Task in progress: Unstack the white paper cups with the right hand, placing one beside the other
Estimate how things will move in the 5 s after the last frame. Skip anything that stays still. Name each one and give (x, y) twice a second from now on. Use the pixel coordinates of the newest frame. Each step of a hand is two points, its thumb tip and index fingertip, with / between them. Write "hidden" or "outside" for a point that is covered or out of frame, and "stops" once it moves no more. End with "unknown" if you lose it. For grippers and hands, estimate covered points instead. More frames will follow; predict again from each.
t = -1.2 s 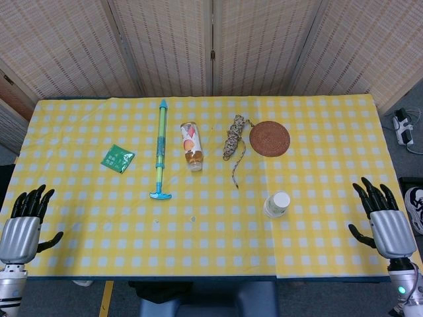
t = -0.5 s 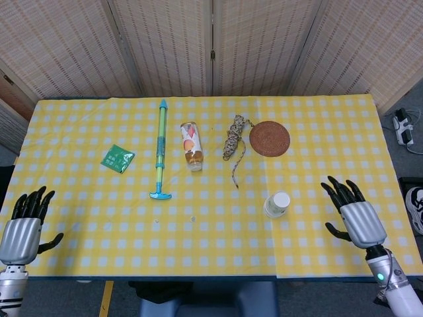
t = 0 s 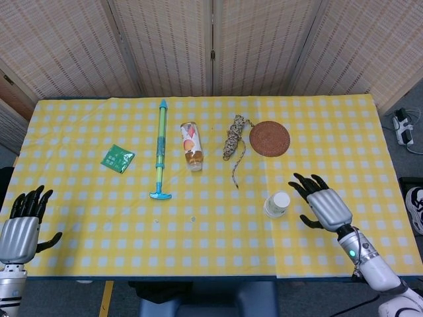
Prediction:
white paper cup: (278, 203) (278, 203) (278, 203) (277, 202) (278, 198) (276, 194) (261, 198) (249, 205) stops
right robot hand: (301, 216)/(289, 183) (288, 212)/(275, 185) (284, 210)/(272, 188) (284, 209)/(272, 190) (286, 205)/(275, 188) (285, 202)/(273, 184) (271, 205)/(257, 187) (257, 210)/(243, 194) (257, 209)/(244, 195) (257, 210)/(245, 195) (258, 209)/(243, 191)

